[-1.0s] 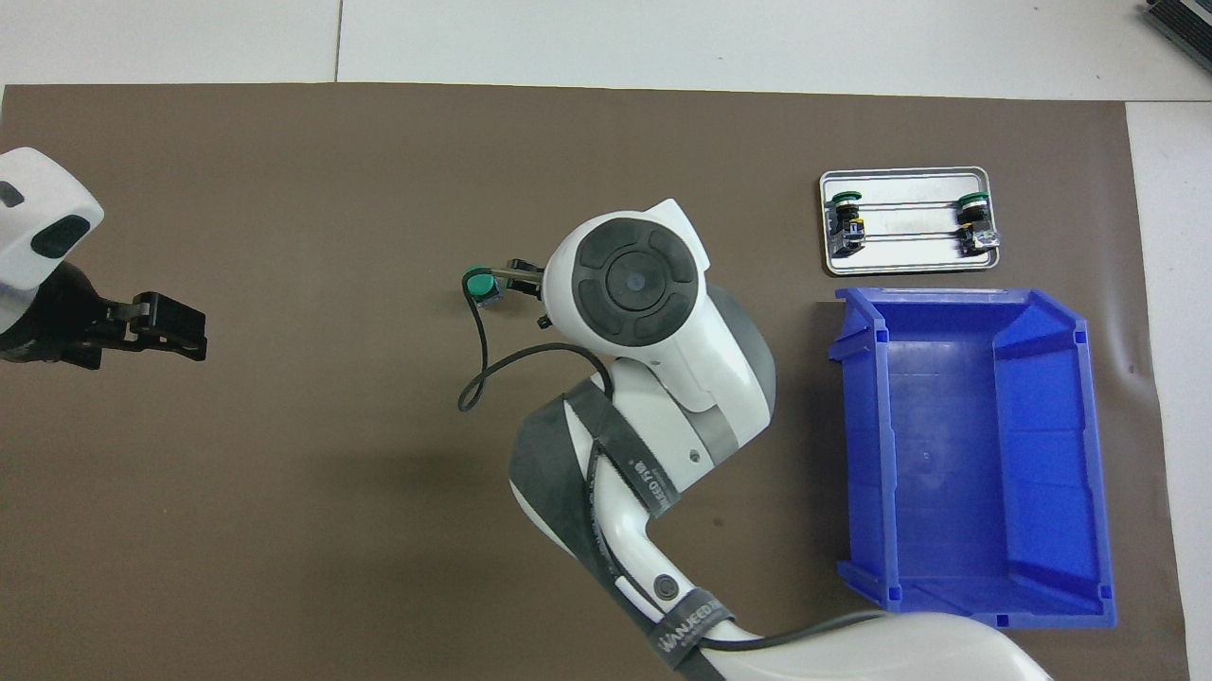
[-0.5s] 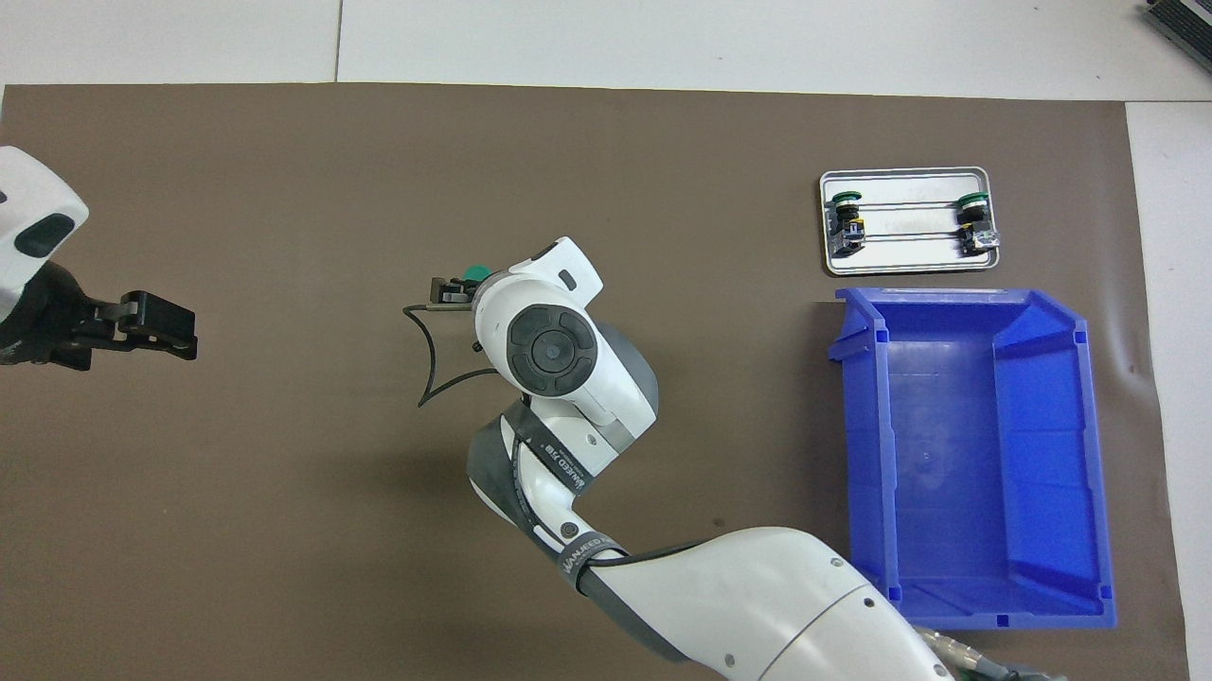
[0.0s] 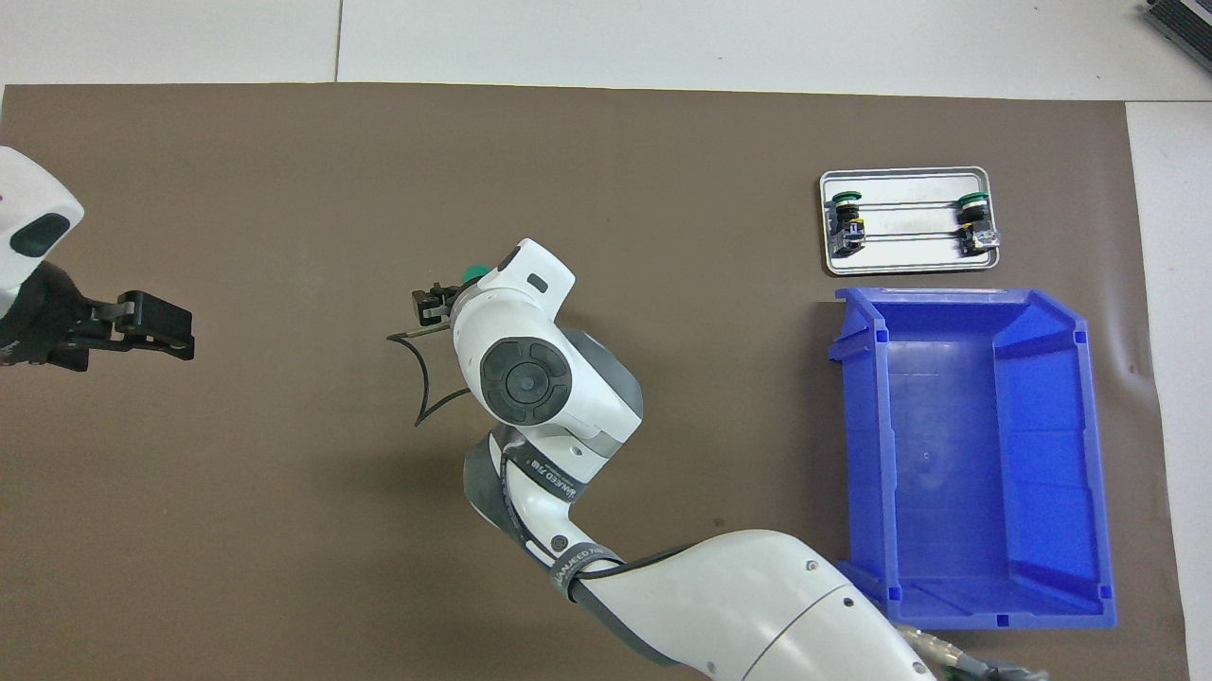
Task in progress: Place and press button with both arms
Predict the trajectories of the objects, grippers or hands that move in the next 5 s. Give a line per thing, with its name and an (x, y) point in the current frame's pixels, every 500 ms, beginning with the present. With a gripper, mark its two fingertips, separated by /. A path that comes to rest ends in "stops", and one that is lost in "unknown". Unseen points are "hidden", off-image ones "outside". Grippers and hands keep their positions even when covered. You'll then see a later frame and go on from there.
green push button: (479, 282) (479, 282) (486, 268) (563, 206) (773, 153) (929, 229) (976, 314) (960, 357) (951, 380) hidden (941, 397)
robot's left gripper: (180, 346)/(79, 358) (180, 346)/(79, 358) (149, 346)/(48, 358) (140, 296)/(38, 309) (135, 273)/(32, 285) (153, 286)/(57, 294) (153, 288)/(55, 296) (171, 290)/(73, 295) (171, 303)/(74, 310) stops
robot's right gripper: (509, 284)/(440, 292) (511, 280)/(454, 294) (492, 273)/(467, 279) (559, 189)/(532, 192) (815, 143)/(784, 143) (952, 229)/(920, 228) (980, 318)/(952, 316) (961, 361)/(935, 359) (954, 380)/(928, 377) (982, 383)/(916, 377) (1051, 339)/(967, 332)

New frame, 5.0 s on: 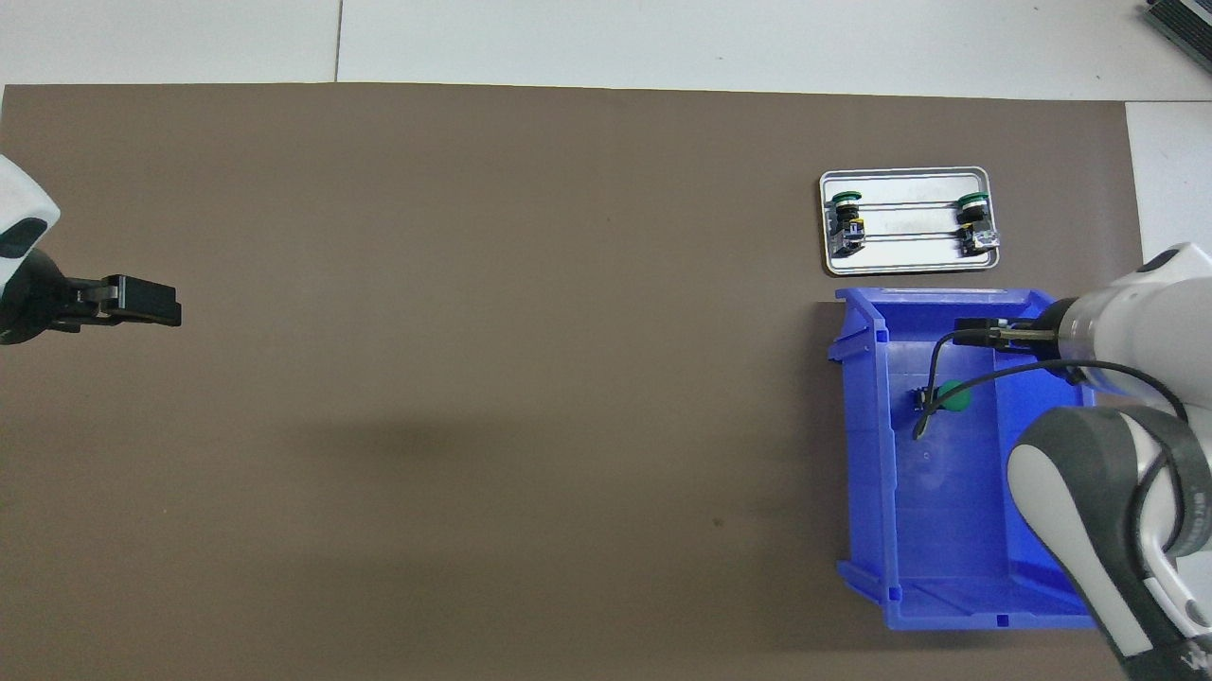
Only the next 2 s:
robot's right gripper: (1049, 340)/(965, 333) (1115, 322)/(1019, 309) (1179, 346)/(1073, 330) (1172, 327)/(1066, 324) (1189, 321)/(1080, 323)

